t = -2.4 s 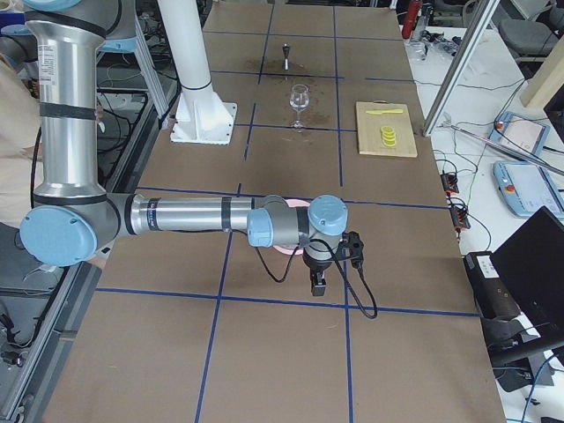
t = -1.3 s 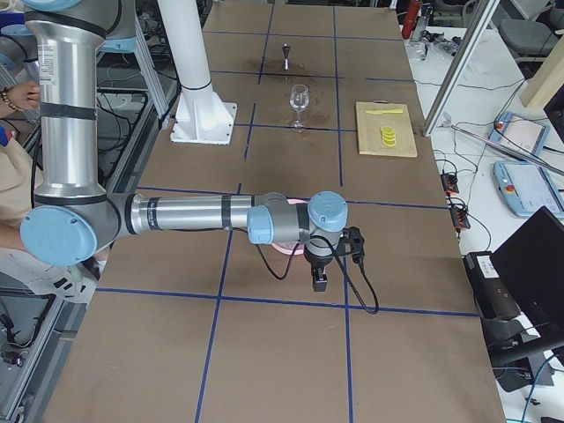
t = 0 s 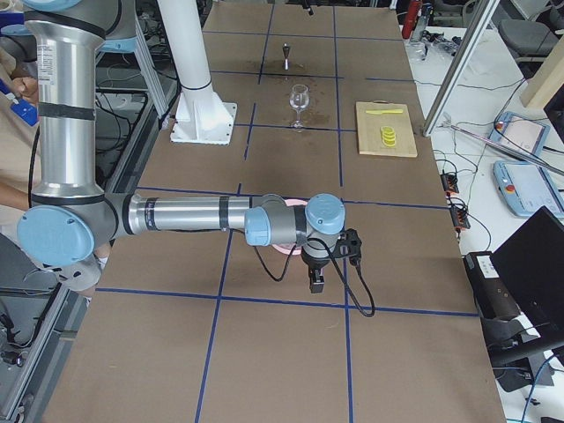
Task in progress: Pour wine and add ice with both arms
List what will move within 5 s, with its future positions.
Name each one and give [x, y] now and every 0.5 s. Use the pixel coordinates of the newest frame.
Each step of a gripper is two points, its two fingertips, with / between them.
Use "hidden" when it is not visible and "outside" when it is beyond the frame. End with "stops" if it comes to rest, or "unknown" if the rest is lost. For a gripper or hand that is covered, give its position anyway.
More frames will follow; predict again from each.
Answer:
robot's left gripper: [317, 8]/[310, 16] [306, 15]/[299, 24] [299, 25]/[294, 34] [295, 28]/[291, 37] [286, 37]/[280, 44] [279, 43]/[272, 49] [276, 47]/[269, 55] [277, 50]/[271, 59] [279, 50]/[273, 58] [283, 51]/[277, 60] [286, 51]/[282, 61]

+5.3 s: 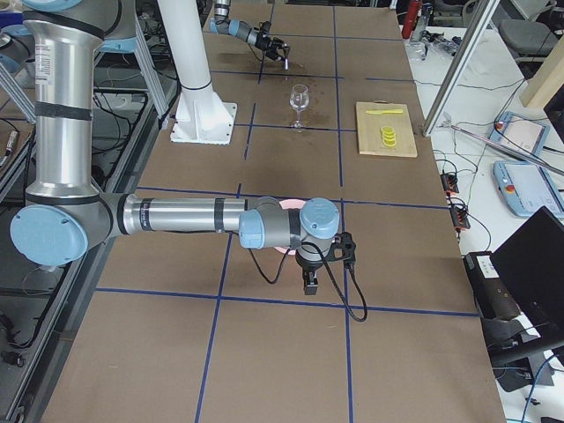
steel jigger: [286, 56] [286, 56] [286, 55] [286, 54] [287, 53] [290, 60] [294, 66] [296, 71] [297, 71] [299, 71] [302, 72]
robot's left gripper: [288, 52]/[284, 61] [288, 55]/[285, 63] [288, 58]/[286, 62] [288, 58]/[287, 60] [289, 57]/[287, 59] [293, 64]/[291, 66] [298, 72]/[296, 74] [302, 74]/[300, 77] [303, 74]/[301, 78] [307, 75]/[305, 79] [309, 77]/[307, 81]

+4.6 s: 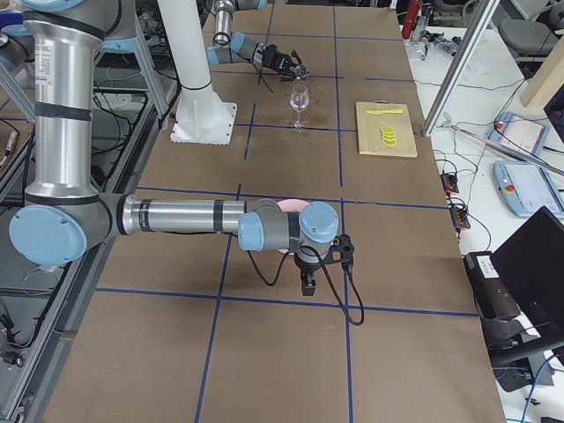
steel jigger: [299, 71] [303, 72] [306, 71] [307, 69] [307, 66] [308, 61] [308, 59] [307, 58] [306, 58] [304, 54] [302, 49]
robot's left gripper: [307, 75]/[305, 79] [309, 76]/[307, 81] [312, 71]/[311, 76] [313, 70]/[312, 73] [313, 67]/[312, 71] [312, 63]/[310, 67] [312, 60]/[310, 65] [312, 59]/[310, 64] [311, 60]/[309, 64] [310, 58]/[308, 62] [307, 58]/[305, 62]

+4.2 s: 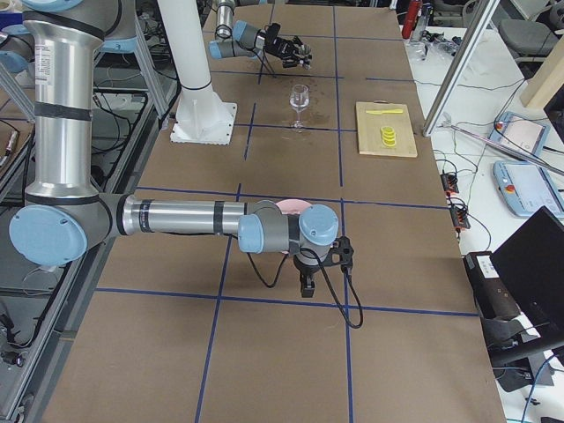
steel jigger: [306, 57] [303, 52] [301, 47] [298, 44] [294, 45] [291, 46] [287, 47] [285, 50] [283, 53] stops
robot's left gripper: [310, 59]/[308, 63] [309, 58]/[307, 62] [305, 55]/[303, 59] [302, 46]/[300, 49] [298, 48]/[296, 51] [292, 49]/[291, 52] [288, 52]/[287, 54] [286, 55]/[285, 57] [285, 58]/[284, 60] stops

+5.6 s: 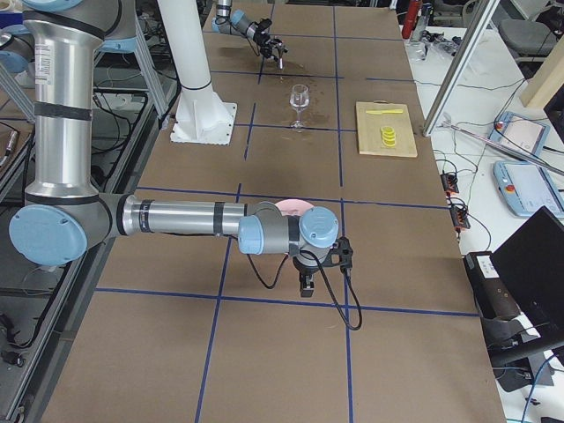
robot's left gripper: [285, 54]/[276, 62] [281, 53]/[271, 60] [279, 44]/[267, 51] [287, 37]/[276, 46] [301, 31]/[291, 42] [315, 27]/[306, 39] [325, 24]/[317, 34] [319, 21]/[316, 27] [311, 21]/[310, 24] [317, 8]/[312, 15] outside/[320, 1]
robot's right gripper: [301, 259]/[303, 289] [301, 259]/[303, 289] [302, 257]/[304, 287] [302, 255]/[304, 285] [301, 256]/[303, 285] [303, 255]/[305, 284] [312, 250]/[316, 279] [307, 232]/[313, 259] [299, 212]/[302, 237] [297, 213]/[297, 236] [295, 217]/[296, 238]

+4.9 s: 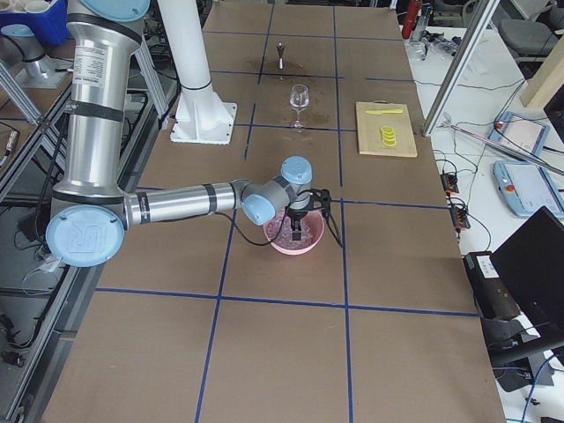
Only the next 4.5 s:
clear ice cube: [296, 239] [296, 233] [298, 211] [306, 159] [308, 120] [304, 103] [300, 89] [300, 94] [300, 98] [300, 103]
robot's right gripper: [296, 216]/[296, 238] [295, 220]/[295, 231] [297, 201]/[297, 208] [313, 142]/[312, 149] [308, 94]/[306, 100] [306, 81]/[305, 87] [304, 80]/[301, 89] [312, 96]/[307, 114] [327, 160]/[329, 181] [329, 237]/[336, 264]

